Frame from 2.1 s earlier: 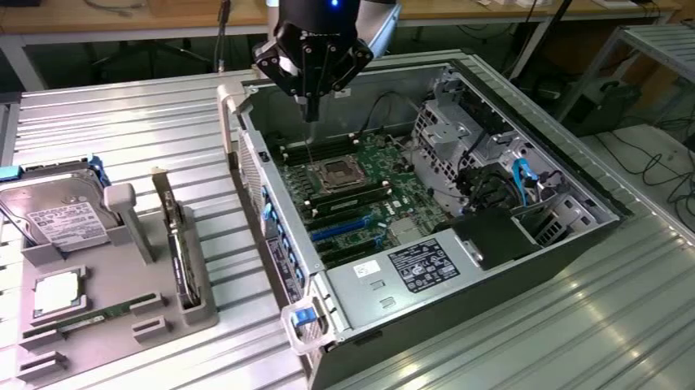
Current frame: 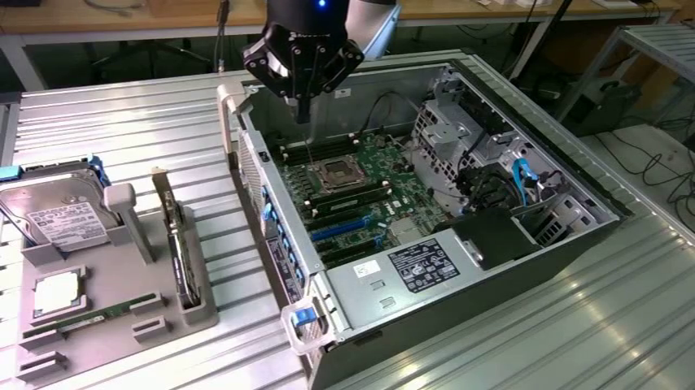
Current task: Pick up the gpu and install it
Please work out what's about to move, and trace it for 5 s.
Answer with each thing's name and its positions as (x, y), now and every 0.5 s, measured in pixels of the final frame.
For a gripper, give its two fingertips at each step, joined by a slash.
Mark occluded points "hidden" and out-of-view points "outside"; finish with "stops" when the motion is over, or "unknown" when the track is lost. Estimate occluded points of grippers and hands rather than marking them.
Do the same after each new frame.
gripper: (302, 118)/(302, 118) (300, 119)/(299, 119) (297, 120)/(296, 120) (294, 121)/(294, 121) (292, 122)/(291, 122) (288, 124)/(288, 124) (285, 125)/(285, 125) (282, 126)/(281, 126) (277, 127)/(276, 127) (273, 129)/(272, 129) (267, 130)/(267, 130)

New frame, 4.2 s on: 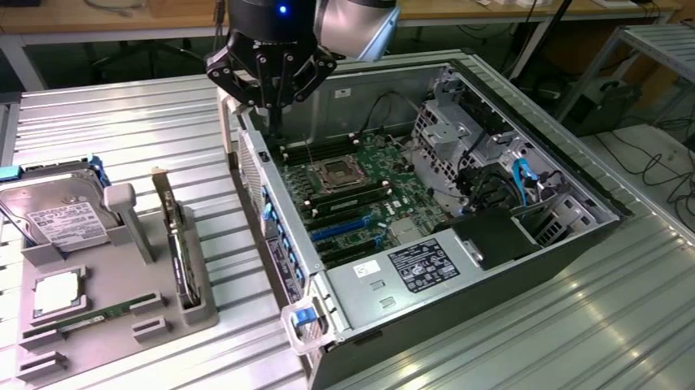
gripper: (275, 128)/(275, 128) (270, 129)/(270, 129) (265, 131)/(265, 131) (261, 132)/(260, 132) (257, 134)/(256, 134) (252, 136)/(252, 136) (248, 139)/(247, 139) (243, 141)/(242, 141) (238, 144)/(238, 144) (234, 147)/(233, 147) (229, 149)/(229, 149)

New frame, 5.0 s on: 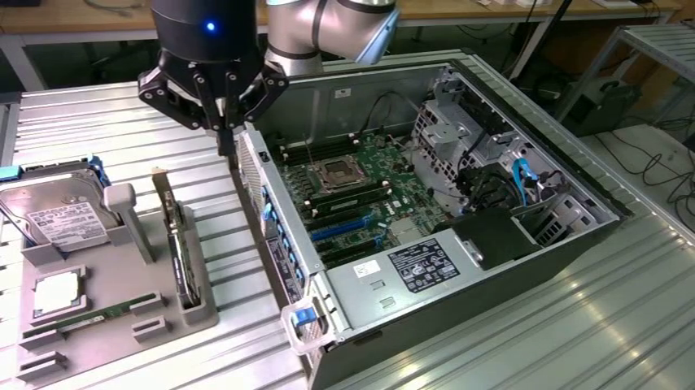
gripper: (229, 149)/(229, 149) (224, 152)/(223, 152) (218, 155)/(217, 155) (212, 158)/(212, 158) (207, 161)/(206, 161) (200, 165)/(200, 165) (194, 168)/(193, 168) (183, 170)/(183, 170) (173, 172)/(173, 172) (164, 174)/(163, 175) (154, 176)/(154, 176)

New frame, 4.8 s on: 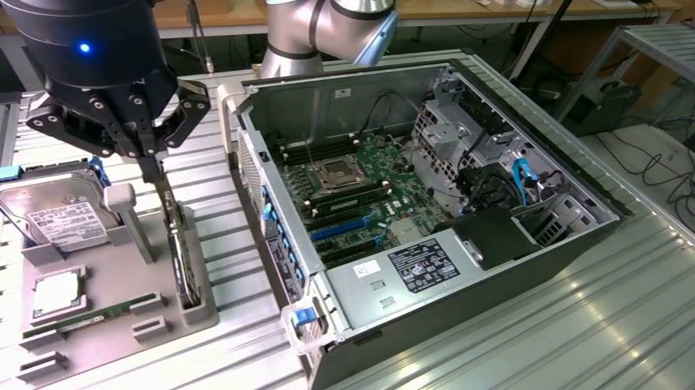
gripper: (157, 176)/(156, 176) (151, 177)/(150, 177) (149, 177)/(148, 178) (149, 177)/(148, 178) (149, 177)/(148, 178) (164, 175)/(132, 180) (176, 171)/(117, 180) (179, 171)/(115, 182) (180, 174)/(116, 185) (181, 178)/(118, 189) (181, 180)/(119, 192)

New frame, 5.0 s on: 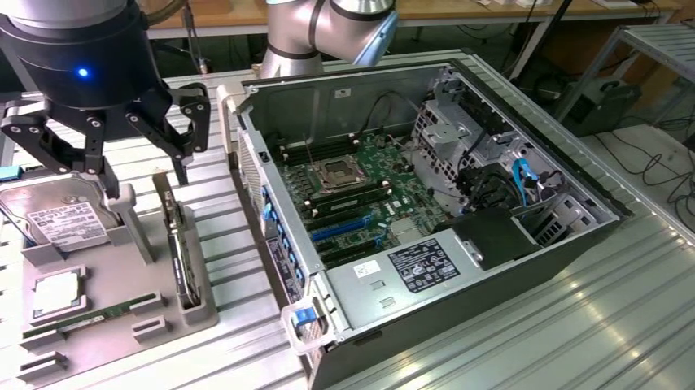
gripper: (181, 180)/(119, 192) (182, 182)/(120, 194) (183, 184)/(122, 196) (184, 188)/(123, 200) (185, 193)/(126, 205) (186, 197)/(128, 209) (187, 200)/(129, 212) (188, 202)/(130, 214) (189, 204)/(131, 217) (189, 207)/(133, 219) (191, 211)/(135, 223)

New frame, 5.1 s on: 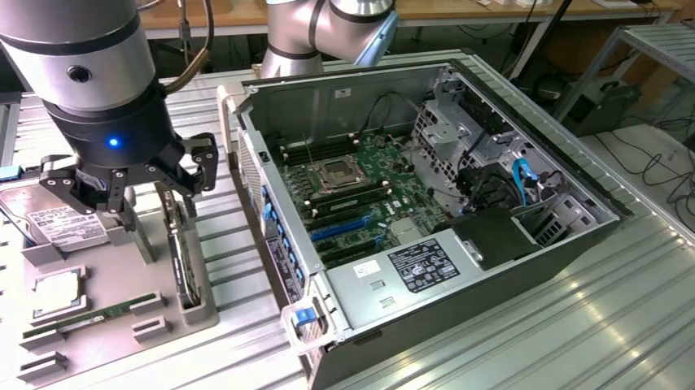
gripper: (191, 212)/(135, 224) (192, 216)/(138, 228) (193, 220)/(140, 232) (194, 224)/(142, 236) (195, 229)/(143, 241) (195, 231)/(144, 243) (196, 233)/(145, 245) stops

